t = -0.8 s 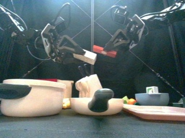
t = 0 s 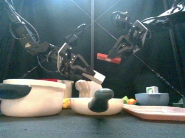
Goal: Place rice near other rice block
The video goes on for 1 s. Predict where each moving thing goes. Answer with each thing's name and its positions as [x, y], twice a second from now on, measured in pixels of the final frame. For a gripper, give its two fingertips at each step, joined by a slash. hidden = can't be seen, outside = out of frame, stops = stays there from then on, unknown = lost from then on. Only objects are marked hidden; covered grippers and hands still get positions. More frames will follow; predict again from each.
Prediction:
white rice block: [94, 77] [97, 87] [94, 91]
robot's left gripper: [90, 78]/[92, 72] [92, 86]/[96, 81] [92, 86]/[97, 81]

